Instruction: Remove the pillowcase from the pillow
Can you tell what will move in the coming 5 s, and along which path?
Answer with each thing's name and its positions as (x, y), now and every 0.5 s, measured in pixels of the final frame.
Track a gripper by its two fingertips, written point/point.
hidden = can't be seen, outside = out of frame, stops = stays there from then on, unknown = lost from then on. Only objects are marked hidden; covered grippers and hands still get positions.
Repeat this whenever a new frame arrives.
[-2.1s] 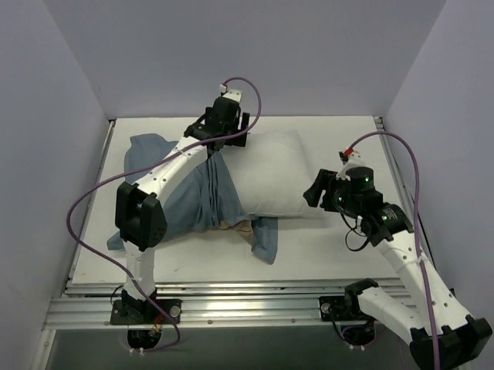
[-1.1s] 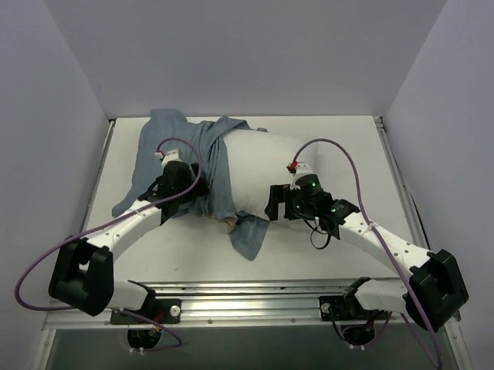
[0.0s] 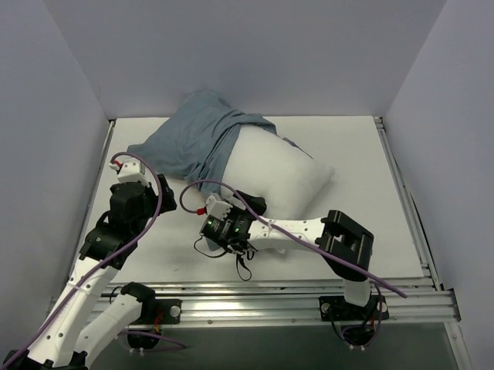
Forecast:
white pillow: (249, 163) (246, 162) (233, 160) (229, 168) (231, 170) (234, 180) (238, 198) (238, 206) (218, 241) stops
blue-grey pillowcase: (200, 146) (198, 146) (189, 148) (186, 152) (186, 152) (190, 160) (198, 172) (202, 168) (201, 166) (191, 167) (189, 167)
robot's left gripper: (144, 196)/(171, 191) (138, 198)/(165, 191) (153, 194)/(180, 192) (186, 185)/(208, 186) (195, 186)/(218, 185) (182, 169)/(182, 169) (172, 157)/(172, 157) (165, 179)/(181, 170) (187, 162)/(212, 164) (238, 154)/(256, 171) (221, 156)/(241, 170)
robot's right gripper: (248, 219)/(263, 198) (259, 204)/(260, 202) (244, 175)/(247, 173) (242, 184)/(245, 182) (238, 184)/(241, 183) (244, 187)/(247, 186) (273, 190)/(276, 188) (248, 216)/(259, 206) (258, 201)/(279, 191) (258, 212)/(278, 211) (232, 227)/(248, 224)

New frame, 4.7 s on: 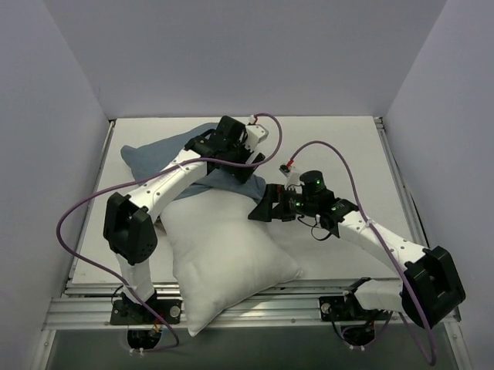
white pillow: (218, 241) (215, 243) (217, 240) (225, 235) (249, 225) (258, 211) (238, 185) (237, 183) stops
blue-grey pillowcase: (190, 166) (189, 168) (187, 170) (188, 171) (192, 172) (187, 176) (166, 190) (157, 191) (156, 190) (155, 189) (160, 182)
robot's left gripper: (231, 159)/(249, 176) (216, 151)/(237, 165) (217, 159)/(234, 176) (221, 168)/(221, 168) (183, 142)/(183, 142) (148, 140)/(148, 140) (172, 123)/(189, 124) (136, 149)/(164, 143) (117, 188)/(144, 178) (114, 188)/(142, 179) (117, 169)/(146, 161)
robot's right gripper: (249, 217)/(266, 216) (238, 226)/(239, 225) (241, 219)/(242, 219) (249, 213)/(251, 212) (272, 201)/(274, 200) (300, 190)/(302, 189) (264, 214)/(281, 203) (231, 234)/(246, 206) (230, 224)/(238, 198) (240, 201)/(240, 199) (224, 190)/(226, 188)

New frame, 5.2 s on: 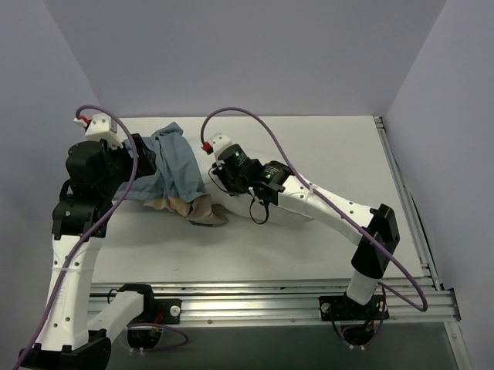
white pillow: (235, 184) (237, 188) (245, 189) (264, 188) (286, 189) (281, 143) (289, 112) (292, 171) (276, 175) stops
blue-grey pillowcase: (166, 175) (162, 181) (171, 183) (188, 191) (189, 206) (171, 150) (170, 152) (168, 180) (163, 187) stops
robot's left gripper: (124, 158)/(154, 153) (169, 181)/(195, 179) (172, 174)/(172, 174) (143, 162)/(143, 162) (134, 156)/(134, 156) (127, 96)/(127, 96) (151, 167)/(151, 167) (164, 204)/(171, 202) (163, 208)/(186, 202) (106, 173)/(138, 167) (7, 201)/(51, 183)
robot's right gripper: (225, 184)/(228, 182) (223, 190)/(226, 188) (239, 189)/(241, 187) (285, 179)/(288, 177) (313, 169)/(317, 167) (311, 127)/(315, 126) (325, 100)/(329, 99) (293, 166)/(296, 165) (244, 176)/(263, 172) (299, 116)/(335, 119) (413, 138)/(457, 154)

